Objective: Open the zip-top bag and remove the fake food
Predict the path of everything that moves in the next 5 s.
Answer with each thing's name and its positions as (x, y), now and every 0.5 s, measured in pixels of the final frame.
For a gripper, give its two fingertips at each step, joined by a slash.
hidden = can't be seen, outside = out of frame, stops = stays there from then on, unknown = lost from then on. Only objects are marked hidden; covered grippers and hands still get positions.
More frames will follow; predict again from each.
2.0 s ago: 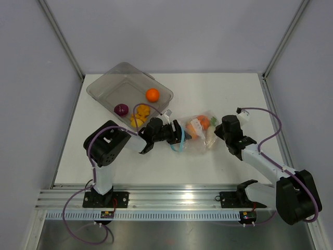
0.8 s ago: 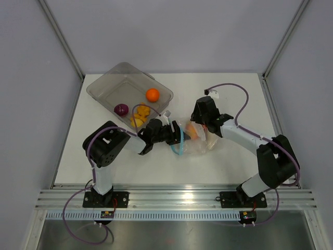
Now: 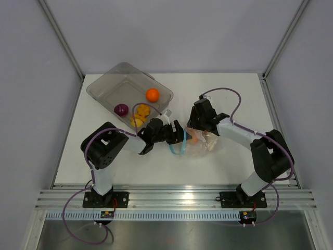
toy peach: (191, 137) (192, 137) (192, 140) (192, 143) (193, 143) (190, 142) (182, 138) (171, 128) (152, 120) (139, 114) (134, 107)
robot's left gripper: (184, 139)/(192, 137) (184, 139)/(192, 137) (185, 140)/(193, 138) (185, 142)/(196, 140) (188, 142)/(199, 140) (188, 141)/(198, 140) (178, 139)/(189, 138) (167, 127)/(178, 126) (147, 121)/(157, 117) (134, 115)/(143, 109) (128, 106)/(137, 98)
robot's right gripper: (188, 124)/(194, 126) (194, 124)/(200, 125) (191, 131)/(198, 133) (190, 132)/(197, 133) (192, 130)/(198, 132) (194, 130)/(199, 131) (197, 128)/(203, 130) stops

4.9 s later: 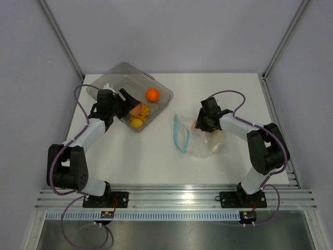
toy peach: (135, 109) (131, 101) (139, 86) (135, 83) (133, 82) (137, 84) stops
small beige toy garlic: (196, 125) (196, 125) (196, 125) (195, 125) (195, 125) (195, 125) (195, 125) (193, 125) (192, 125) (190, 126) (187, 128)
robot's left gripper: (130, 110)/(139, 102) (123, 104)/(132, 94) (120, 107)/(131, 96) (133, 111)/(144, 102) (151, 127)/(158, 122) (169, 135)/(172, 133) (178, 138)/(181, 137) (180, 136)/(184, 135) (179, 138)/(184, 136) (179, 137)/(185, 135) (178, 136)/(186, 133)
robot's right gripper: (196, 127)/(202, 129) (196, 127)/(202, 129) (195, 127)/(201, 129) (197, 124)/(203, 127) (197, 124)/(204, 127) (198, 124)/(204, 127) (198, 124)/(204, 126) (199, 123)/(205, 125) (199, 119)/(205, 121) (195, 121)/(201, 123) (192, 125)/(197, 126)

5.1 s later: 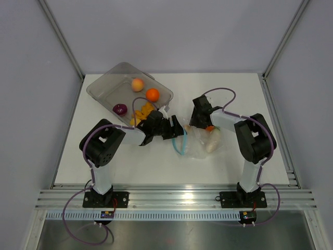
small beige toy garlic: (187, 128) (182, 131) (180, 134) (180, 135) (180, 135) (180, 136) (179, 135) (175, 134) (165, 123) (143, 108) (139, 104)
robot's left gripper: (177, 135)/(186, 133) (178, 132)/(187, 130) (177, 133)/(186, 131) (179, 133)/(185, 131) (179, 132)/(187, 130) (179, 133)/(187, 132) (179, 135)/(184, 134) (172, 131)/(178, 131) (161, 120)/(167, 120) (139, 107)/(145, 104) (129, 100)/(135, 94)
robot's right gripper: (191, 125)/(197, 126) (186, 127)/(192, 128) (184, 128)/(189, 129) (183, 127)/(187, 128) (187, 128)/(190, 129) (188, 129)/(191, 130) (190, 128)/(193, 129) stops

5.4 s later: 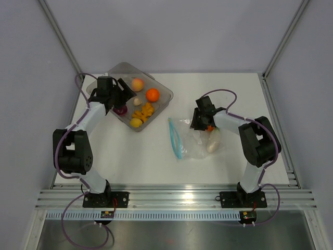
small beige toy garlic: (137, 102) (141, 97) stops
robot's left gripper: (126, 103)/(135, 95) (139, 113)/(148, 106) (147, 126)/(156, 122) (149, 132)/(157, 129) (157, 139)/(163, 137) (165, 146)/(170, 144) (169, 146)/(174, 144) (174, 142)/(178, 140) stops
robot's right gripper: (191, 128)/(194, 129) (191, 127)/(195, 128) (191, 127)/(195, 128) (191, 126)/(196, 127) (192, 125)/(197, 127) (194, 123)/(199, 124) (196, 122)/(202, 124) (206, 120)/(211, 123) (209, 119)/(221, 124) (215, 121)/(220, 124) (217, 122)/(217, 122)

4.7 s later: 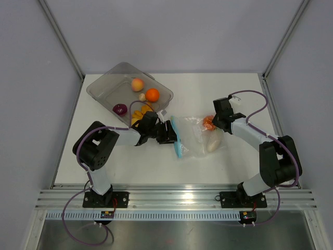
orange toy pumpkin: (209, 123) (205, 123) (199, 122) (198, 125) (199, 126) (199, 128) (198, 128) (198, 127) (200, 126) (201, 127) (203, 128)
robot's left gripper: (175, 142)/(180, 140) (176, 141)/(181, 139) (176, 140)/(182, 138) (173, 144)/(179, 141) (166, 142)/(171, 140) (167, 139)/(174, 136) (175, 137)/(179, 136) (182, 133)/(182, 133) (175, 129)/(175, 129) (172, 133)/(174, 131) (166, 135)/(168, 134)
robot's right gripper: (218, 122)/(218, 122) (214, 119)/(214, 119) (212, 117)/(212, 117) (212, 123)/(212, 123) (214, 123)/(214, 123) (214, 123)/(214, 123) (214, 123)/(214, 123) (214, 124)/(214, 124) (217, 124)/(217, 124) (219, 123)/(219, 123) (221, 123)/(221, 123)

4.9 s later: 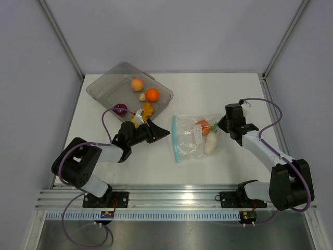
yellow toy lemon: (136, 122) (136, 122) (139, 123) (143, 124) (143, 124) (140, 123) (137, 121) stops
robot's left gripper: (167, 134)/(169, 132) (167, 143)/(169, 142) (176, 141)/(178, 140) (181, 143)/(182, 142) (177, 138)/(179, 137) (171, 134)/(173, 134) (172, 139)/(175, 139) (179, 150)/(182, 148) (187, 144)/(190, 143) (188, 138)/(194, 137) (187, 140)/(193, 138)
robot's right gripper: (221, 123)/(221, 123) (221, 123)/(221, 123) (221, 123)/(221, 123) (221, 123)/(221, 123) (221, 123)/(221, 123) (220, 123)/(220, 123) (220, 123)/(220, 123) (219, 123)/(219, 123) (217, 124)/(217, 124) (213, 126)/(214, 126) (210, 121)/(215, 124)

